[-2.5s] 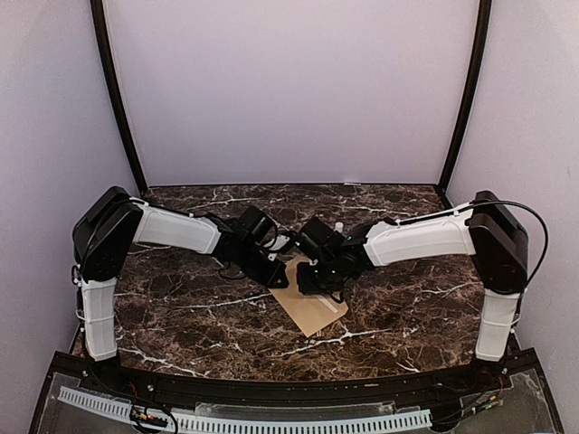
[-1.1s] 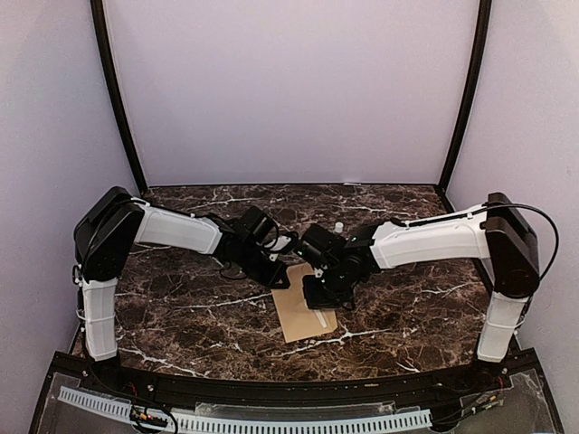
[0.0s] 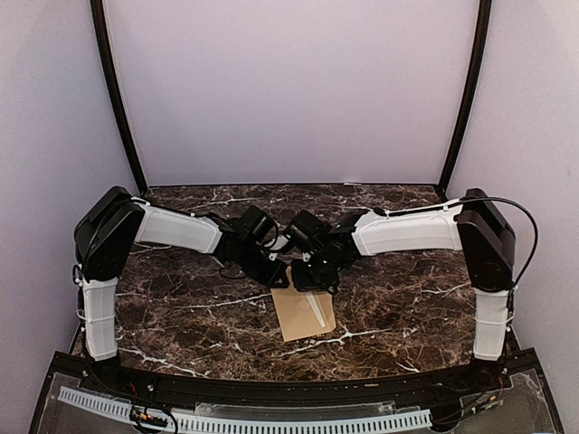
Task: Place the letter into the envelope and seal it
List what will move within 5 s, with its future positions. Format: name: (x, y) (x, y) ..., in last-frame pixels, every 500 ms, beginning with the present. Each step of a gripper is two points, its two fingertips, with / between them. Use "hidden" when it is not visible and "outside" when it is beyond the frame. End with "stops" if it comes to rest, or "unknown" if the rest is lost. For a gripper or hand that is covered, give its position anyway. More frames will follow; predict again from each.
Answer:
brown paper envelope: (303, 302) (302, 302) (290, 308) stops
green and white glue stick: (306, 269) (304, 271) (306, 290) (301, 298) (299, 300) (300, 297) (302, 288) (305, 281) (305, 276) (304, 277) (297, 294)
robot's right gripper: (301, 287)/(308, 287) (298, 288)/(305, 288) (300, 307)/(307, 307) (293, 320)/(301, 320) (293, 321)/(301, 320) (295, 318)/(303, 318) (295, 308)/(303, 308) (298, 299)/(306, 299) (301, 293)/(308, 293) (295, 297)/(303, 296) (293, 316)/(301, 315)

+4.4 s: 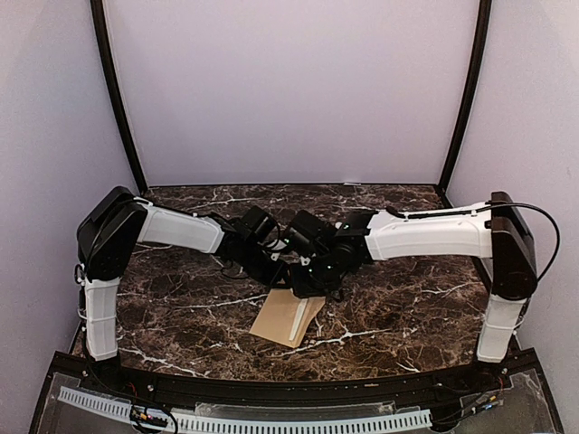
green and white glue stick: (305, 273) (298, 294) (297, 297) (298, 296) (300, 291) (302, 285) (305, 280) (307, 275) (313, 262) (323, 231) (325, 203)
robot's left gripper: (288, 286)/(289, 286) (288, 286)/(289, 286) (288, 286)/(289, 287) (288, 286)/(289, 287) (288, 286)/(289, 287) (289, 286)/(290, 286) (289, 286)/(290, 286) (289, 286)/(290, 286) (290, 285)/(291, 286) (265, 258)/(275, 260) (246, 199)/(253, 190)
robot's right gripper: (297, 293)/(305, 292) (292, 314)/(300, 313) (293, 315)/(301, 314) (295, 316)/(303, 315) (296, 312)/(303, 312) (297, 305)/(305, 304) (298, 299)/(306, 299) (301, 294)/(308, 294) (310, 285)/(317, 285) (332, 251)/(339, 253) (316, 194)/(320, 197)

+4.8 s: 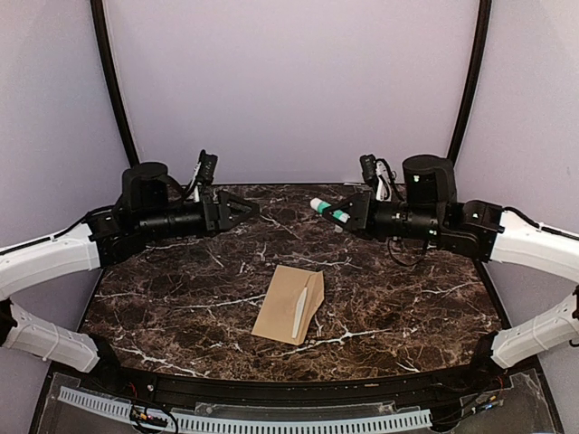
green and white glue stick: (329, 211) (316, 186) (304, 167) (302, 173) (301, 179) (301, 187) (302, 195) (303, 202) (304, 210) (305, 216) (300, 216)
robot's left gripper: (246, 215)/(259, 209) (271, 184)/(274, 174) (284, 166)/(286, 153) (286, 167)/(289, 153) (291, 163)/(292, 157) (292, 164)/(294, 159) (294, 174)/(296, 170) (301, 192)/(301, 189) (303, 199)/(302, 197) (305, 203)/(304, 201) (300, 207)/(303, 205)
robot's right gripper: (324, 212)/(329, 215) (307, 167)/(309, 170) (295, 170)/(296, 173) (292, 173)/(293, 175) (290, 175)/(291, 178) (292, 176)/(293, 179) (321, 194)/(323, 198) (320, 244)/(317, 242) (315, 243)/(312, 241) stops

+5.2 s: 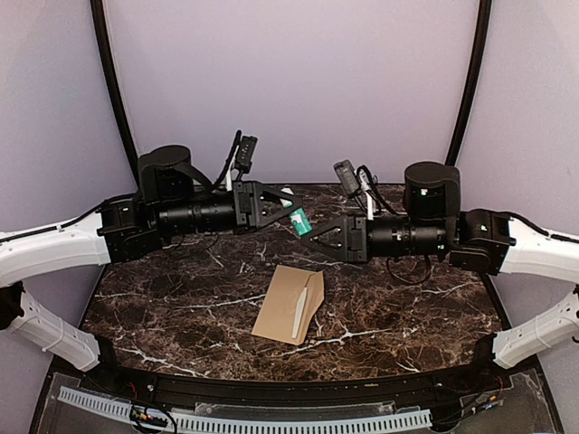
green and white glue stick: (297, 214) (284, 221) (281, 230) (276, 213) (281, 214) (281, 213) (281, 212) (278, 216) (275, 209) stops
robot's left gripper: (296, 205)/(300, 202) (283, 213)/(289, 209) (278, 221)/(285, 218) (274, 203)/(278, 199) (282, 205)/(283, 203) (283, 211)/(283, 208) (289, 213)/(288, 212) (285, 213)/(285, 211) (284, 206)/(281, 204) stops
robot's right gripper: (303, 239)/(307, 238) (285, 242)/(292, 241) (280, 250)/(290, 248) (290, 242)/(311, 239) (272, 238)/(282, 236) (272, 235)/(277, 235) (271, 235)/(276, 234) (288, 234)/(297, 232) (287, 241)/(287, 239) (281, 235)/(280, 235) (279, 235)/(279, 235)

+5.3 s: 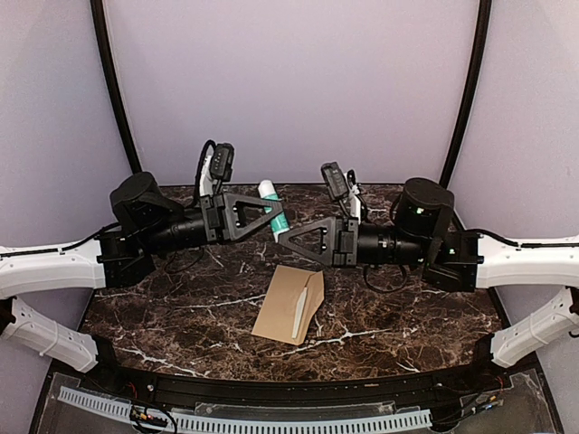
green and white glue stick: (274, 211) (267, 219) (262, 228) (262, 231) (261, 226) (258, 219) (259, 216) (259, 215) (263, 217) (265, 224) (266, 225)
robot's left gripper: (282, 210)/(281, 208) (274, 216)/(278, 215) (263, 231)/(270, 228) (266, 232)/(272, 229) (269, 217)/(269, 215) (268, 214)/(264, 214) (268, 210)/(263, 210) (269, 210)/(263, 209) (271, 215)/(273, 214) (268, 234)/(274, 232) (270, 234)/(275, 231)
robot's right gripper: (280, 237)/(281, 238) (270, 239)/(276, 239) (261, 250)/(268, 249) (267, 241)/(287, 241) (304, 238)/(310, 239) (270, 244)/(270, 242) (261, 248)/(260, 246) (259, 245)/(259, 244) (265, 241)/(269, 240) (264, 256)/(271, 254) (270, 248)/(290, 243)

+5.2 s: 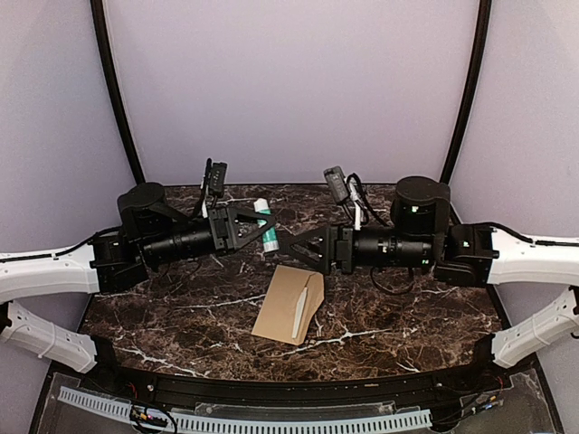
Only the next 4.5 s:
green and white glue stick: (266, 225) (265, 221) (263, 220) (259, 218) (256, 225) (255, 226) (252, 218) (251, 215) (252, 212) (252, 229)
robot's left gripper: (272, 223)/(274, 221) (274, 216)/(271, 215) (273, 215)/(270, 215) (266, 216)/(268, 215) (258, 235)/(264, 232) (262, 233)/(266, 229) (261, 210)/(259, 209) (261, 210)/(256, 210) (261, 209)/(261, 208) (257, 227)/(262, 224)
robot's right gripper: (282, 246)/(296, 240) (267, 251)/(268, 247) (264, 245)/(264, 244) (258, 239)/(263, 238) (253, 253)/(261, 250) (257, 255)/(278, 249) (261, 248)/(270, 245) (253, 241)/(254, 241) (253, 236)/(257, 235) (251, 249)/(259, 247)

